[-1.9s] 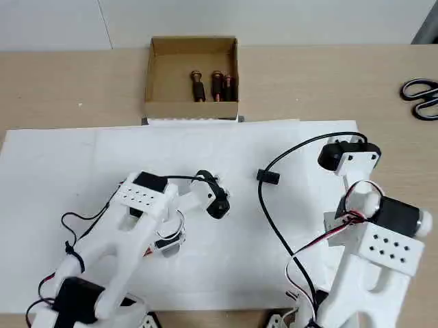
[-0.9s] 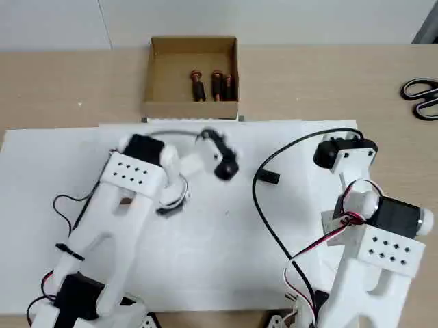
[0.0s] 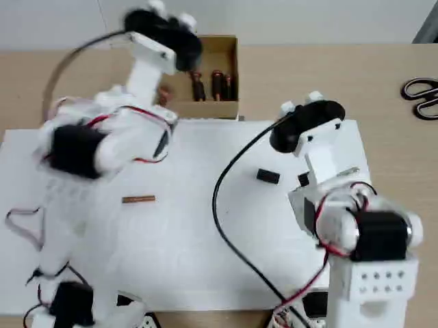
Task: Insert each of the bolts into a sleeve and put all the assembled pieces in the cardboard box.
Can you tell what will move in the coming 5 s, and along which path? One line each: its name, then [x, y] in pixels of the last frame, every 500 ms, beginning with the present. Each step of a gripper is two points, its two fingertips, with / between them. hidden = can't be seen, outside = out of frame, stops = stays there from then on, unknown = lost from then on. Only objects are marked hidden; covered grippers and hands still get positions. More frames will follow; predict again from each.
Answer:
copper bolt: [162, 112] [132, 127] [147, 141] [175, 163] [182, 172] [188, 179] [189, 181] [192, 185] [197, 198] [206, 206] [210, 207]
black sleeve: hidden hidden hidden [213, 200] [210, 205] [208, 209] [209, 209] [209, 209] [207, 210] [209, 209] [211, 208]
left gripper: [157, 109]/[168, 111] [125, 118]/[143, 115] [138, 134]/[152, 128] [166, 156]/[181, 151] [173, 165]/[188, 161] [178, 172]/[193, 168] [179, 174]/[195, 170] [183, 178]/[198, 175] [189, 193]/[206, 190] [197, 198]/[216, 199] [195, 197]/[222, 201]
right gripper: [302, 199]/[315, 192] [267, 208]/[281, 200] [232, 204]/[246, 196] [206, 206]/[220, 197] [201, 208]/[217, 198] [198, 211]/[215, 200] [198, 211]/[216, 200] [199, 212]/[215, 200] [199, 213]/[214, 201] [203, 210]/[219, 198] [206, 209]/[221, 195]

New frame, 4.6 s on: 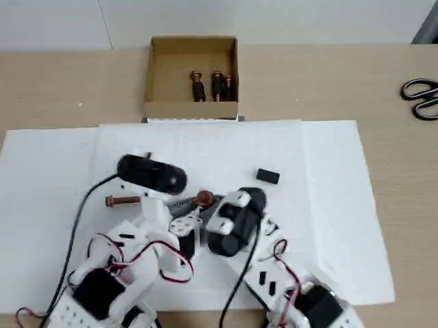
copper bolt: [208, 207] [210, 206] [217, 201] [237, 191] [248, 166] [246, 132] [240, 107] [228, 93] [215, 79] [212, 73] [212, 73]
black sleeve: [210, 209] [211, 208] [218, 202] [238, 193] [248, 169] [247, 137] [241, 111] [227, 96] [213, 81] [207, 74] [207, 74]
left gripper: [198, 199]/[218, 200] [194, 196]/[223, 202] [177, 183]/[203, 187] [152, 185]/[166, 187] [141, 191]/[148, 191] stops
right gripper: [204, 209]/[220, 197] [207, 208]/[222, 195] [210, 203]/[227, 189] [228, 195]/[246, 185] [239, 172]/[255, 165] [237, 141]/[253, 134] [232, 115]/[246, 109] [220, 100]/[233, 93] [209, 84]/[220, 77] [204, 77]/[221, 68] [213, 79]/[235, 69]

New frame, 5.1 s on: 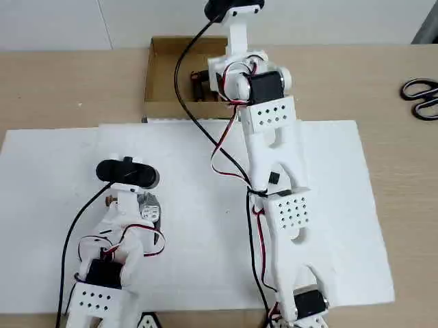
copper bolt: [130, 200] [130, 200] [130, 200] [130, 200] [130, 200] [130, 200] [129, 200] [122, 202] stops
white paper sheet: [202, 206] [202, 206] [202, 206] [202, 206] [202, 206] [202, 206] [200, 207] [194, 208] stops
right gripper: [215, 79]/[238, 70] [223, 98]/[242, 86] [232, 128]/[248, 112] [241, 157]/[254, 138] [251, 173]/[260, 154] [256, 185]/[263, 164] [257, 188]/[264, 169] [258, 180]/[263, 168] stops

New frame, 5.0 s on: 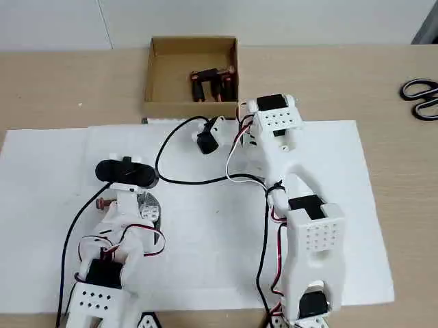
left gripper: [143, 193]/[150, 193] [143, 193]/[150, 193] [143, 193]/[150, 193] [117, 180]/[124, 180] [103, 163]/[110, 163] [93, 144]/[100, 141] [89, 153]/[97, 142] [96, 191]/[103, 174] [96, 210]/[103, 188] [103, 215]/[111, 194] [103, 212]/[109, 195]
right gripper: [256, 181]/[261, 170] [257, 176]/[262, 165] [257, 162]/[261, 151] [266, 154]/[271, 143] [277, 189]/[282, 178] [289, 210]/[295, 199] [294, 220]/[299, 210] [297, 222]/[302, 211] [306, 230]/[312, 219] stops

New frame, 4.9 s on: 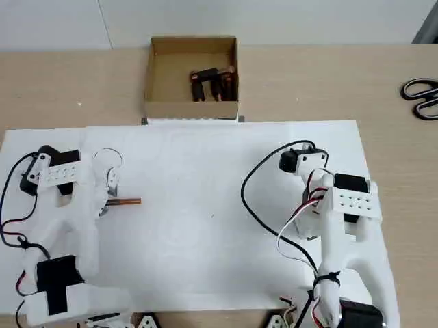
copper bolt: [116, 203] [112, 203] [107, 203] [89, 178] [114, 151] [136, 153] [152, 164] [158, 177] [162, 184] [166, 184] [171, 188]
left gripper: [103, 213]/[110, 195] [100, 208]/[105, 196] [96, 204]/[101, 195] [77, 174]/[82, 166] [101, 144]/[109, 138] [128, 147]/[139, 145] [146, 158]/[161, 158] [146, 167]/[161, 164] [146, 172]/[161, 167] [150, 173]/[165, 168] [156, 177]/[170, 171]
right gripper: [306, 230]/[312, 219] [306, 230]/[312, 219] [301, 227]/[307, 216] [287, 222]/[297, 213] [283, 210]/[296, 203] [260, 203]/[275, 195] [233, 200]/[249, 192] [211, 207]/[226, 198] [193, 214]/[207, 204] [186, 218]/[201, 208] [187, 220]/[202, 209]

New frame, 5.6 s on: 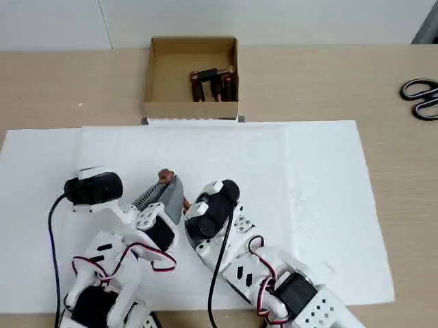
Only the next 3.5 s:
copper bolt: [177, 191] [182, 198] [188, 205] [192, 210] hidden hidden hidden hidden
left gripper: [163, 181]/[176, 176] [169, 189]/[182, 186] [175, 196]/[188, 196] [176, 200]/[192, 204] [160, 191]/[188, 201] [147, 193]/[167, 200] [134, 195]/[146, 198] [126, 197]/[133, 197]
right gripper: [188, 221]/[203, 210] [188, 222]/[203, 211] [188, 222]/[203, 211] [188, 222]/[203, 211] [191, 219]/[205, 208] [204, 202]/[219, 192] [217, 186]/[233, 177] [225, 176]/[241, 167]

